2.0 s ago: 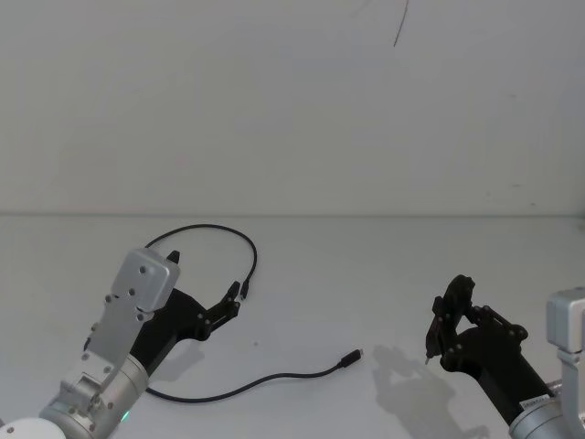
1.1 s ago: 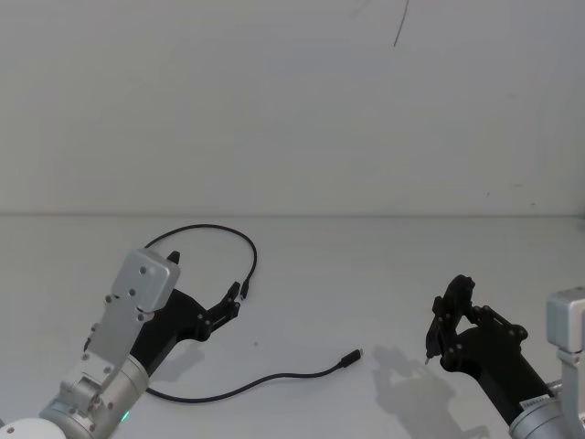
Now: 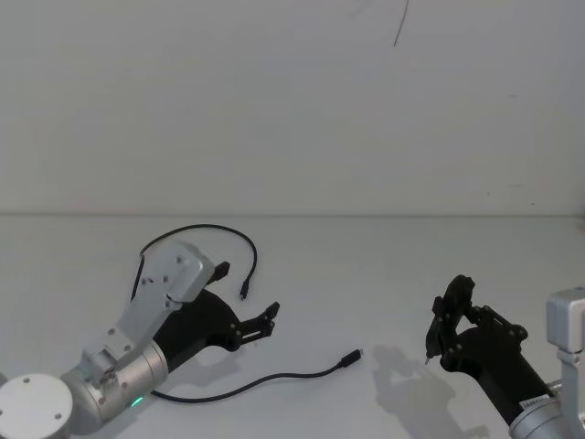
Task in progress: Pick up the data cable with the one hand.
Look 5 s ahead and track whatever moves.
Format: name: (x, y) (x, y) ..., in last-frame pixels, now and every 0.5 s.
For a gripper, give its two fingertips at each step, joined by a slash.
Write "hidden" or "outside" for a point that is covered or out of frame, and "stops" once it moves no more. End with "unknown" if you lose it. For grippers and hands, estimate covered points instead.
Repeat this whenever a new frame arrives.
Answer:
robot's left gripper: (231, 265)/(277, 306) (259, 288)/(293, 335) (259, 314)/(279, 364) (265, 322)/(278, 375) (278, 343)/(288, 397) (280, 350)/(291, 402) (277, 354)/(291, 403) (277, 364)/(290, 404) (280, 373)/(288, 397) (280, 375)/(287, 396) (280, 378)/(285, 394)

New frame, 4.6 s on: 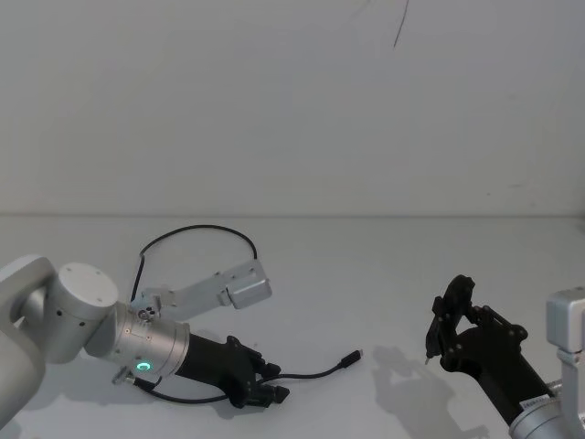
black data cable: (230, 316) (230, 316) (230, 316) (230, 316) (229, 315) (231, 312) (233, 308) (234, 306) stops
black screwdriver: (448, 316) (448, 316) (448, 316) (448, 316) (448, 316) (445, 309) (435, 297) (419, 291) (403, 285) (402, 279) (406, 274)
robot's left gripper: (280, 376)/(286, 395) (280, 378)/(285, 394) (280, 381)/(283, 391) (280, 382)/(282, 389) (279, 384)/(280, 387) (280, 381)/(281, 384) (285, 362)/(286, 366) (286, 354)/(287, 358) stops
robot's right gripper: (441, 303)/(457, 299) (441, 303)/(457, 299) (441, 303)/(457, 299) (441, 303)/(457, 299) (441, 303)/(457, 299) (440, 299)/(457, 295) (428, 284)/(445, 279) (411, 278)/(428, 272) (393, 274)/(409, 267) (394, 268)/(409, 261) (399, 262)/(415, 256)

